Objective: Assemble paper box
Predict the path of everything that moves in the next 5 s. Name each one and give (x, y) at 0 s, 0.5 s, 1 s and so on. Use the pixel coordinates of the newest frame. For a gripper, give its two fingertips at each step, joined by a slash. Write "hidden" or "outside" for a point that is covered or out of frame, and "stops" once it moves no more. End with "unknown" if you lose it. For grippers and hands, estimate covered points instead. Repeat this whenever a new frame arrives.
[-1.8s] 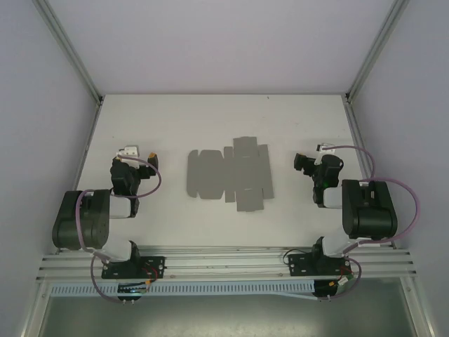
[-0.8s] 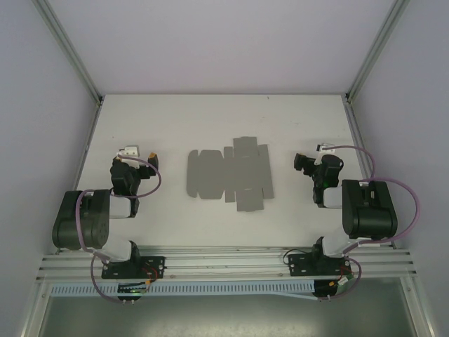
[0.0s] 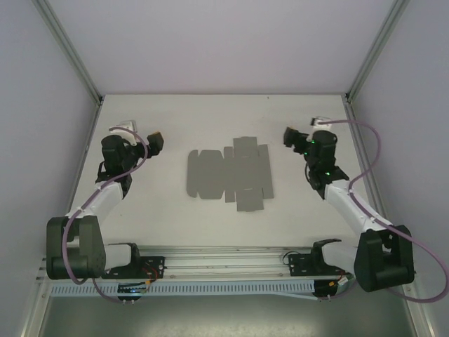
grey cardboard box blank: (232, 174) (232, 174) (231, 174) (233, 173) (232, 169) (236, 155) (239, 146) (238, 148) (232, 161) (226, 168) (225, 167)
robot's left gripper: (136, 133)/(158, 131) (178, 155)/(195, 152) (187, 165)/(204, 161) (196, 163)/(206, 160) (204, 158)/(204, 158) (207, 142)/(207, 142) (203, 133)/(203, 133) (191, 139)/(203, 138) (171, 149)/(192, 145) (182, 132)/(200, 130) (200, 132)/(212, 129)
robot's right gripper: (291, 128)/(315, 131) (255, 155)/(272, 157) (254, 159)/(268, 162) (255, 160)/(267, 164) (256, 159)/(267, 163) (266, 163)/(275, 167) (275, 154)/(278, 154) (275, 149)/(275, 149) (259, 144)/(259, 144) (242, 140)/(242, 140) (238, 140)/(238, 140)

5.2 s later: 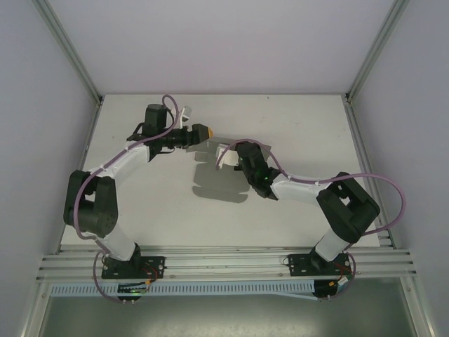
grey cardboard box blank: (224, 167) (225, 170) (221, 167) (220, 166) (222, 169) (220, 165) (218, 165) (215, 164) (216, 167) (217, 169) (219, 169)
robot's left gripper: (203, 136)/(213, 132) (208, 141)/(216, 137) (213, 137)/(215, 136) (214, 135)/(215, 134) (194, 139)/(211, 133) (166, 157)/(184, 148) (190, 150)/(199, 147) (200, 149)/(203, 149) (203, 150)/(204, 150) (206, 155)/(206, 155) (203, 157)/(204, 157)
robot's right gripper: (238, 141)/(238, 141) (237, 144)/(237, 144) (237, 144)/(237, 144) (237, 145)/(237, 145) (237, 146)/(237, 146) (244, 142)/(244, 142) (242, 143)/(242, 143) (245, 144)/(245, 144) (245, 148)/(245, 148) (248, 147)/(248, 147) (240, 143)/(240, 143)

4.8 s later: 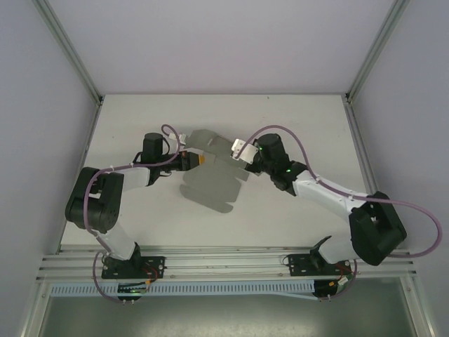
grey cardboard box blank: (217, 170) (220, 168) (225, 176) (228, 180) (228, 180) (229, 180) (230, 180) (230, 179) (229, 177) stops
robot's left gripper: (205, 157)/(205, 157) (203, 159)/(203, 159) (193, 162)/(208, 161) (162, 151)/(183, 146) (183, 149)/(196, 147) (207, 159)/(212, 160) (213, 158)/(219, 160) (202, 161)/(210, 164) (200, 156)/(209, 160) (205, 153)/(217, 160) (210, 152)/(217, 157)

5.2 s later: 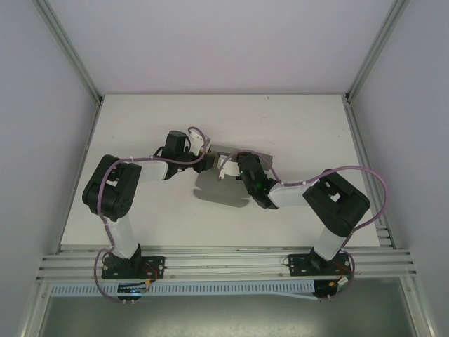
grey cardboard box blank: (229, 174) (226, 173) (224, 171) (224, 171) (222, 173) (223, 173) (224, 172) (224, 167) (224, 167) (223, 167) (220, 166)
robot's left gripper: (210, 153)/(215, 156) (212, 151)/(212, 151) (212, 147)/(213, 147) (210, 147)/(214, 148) (208, 151)/(211, 152) (209, 152)/(210, 152) (214, 149)/(215, 149) (216, 146)/(217, 146) (219, 149)/(220, 150) (211, 149)/(212, 149) (210, 149)/(210, 149)
robot's right gripper: (240, 151)/(240, 151) (237, 150)/(237, 150) (238, 151)/(238, 151) (237, 151)/(237, 151) (234, 152)/(234, 152) (240, 163)/(252, 144) (254, 161)/(270, 152) (254, 153)/(254, 153) (253, 157)/(254, 157) (251, 146)/(271, 139) (245, 140)/(267, 132)

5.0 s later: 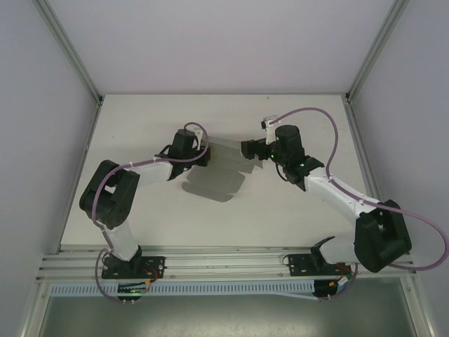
robot's right gripper: (244, 140)/(267, 133) (234, 141)/(257, 133) (238, 140)/(261, 135) (253, 145)/(278, 139) (263, 170)/(287, 165) (254, 156)/(278, 149) (245, 150)/(268, 142) (244, 145)/(269, 140) (271, 129)/(299, 127) (262, 145)/(284, 142) (241, 152)/(258, 145)

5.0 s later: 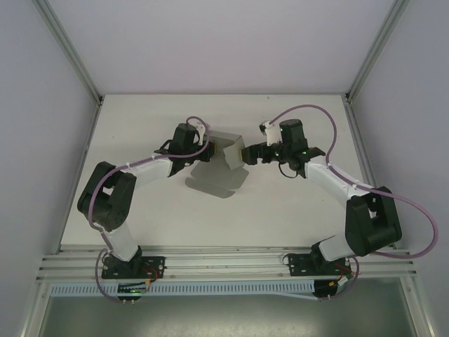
grey cardboard box blank: (219, 163) (217, 164) (220, 160) (224, 156) (228, 153) (229, 153) (228, 156) (227, 158) (227, 159) (228, 157) (229, 154)
robot's right gripper: (241, 152)/(259, 145) (238, 156)/(254, 148) (234, 154)/(247, 146) (238, 145)/(244, 142) (250, 137)/(252, 136) (251, 136)/(252, 136) (236, 140)/(254, 134) (241, 145)/(261, 135) (263, 146)/(278, 139) (246, 148)/(254, 142) (242, 138)/(251, 135)

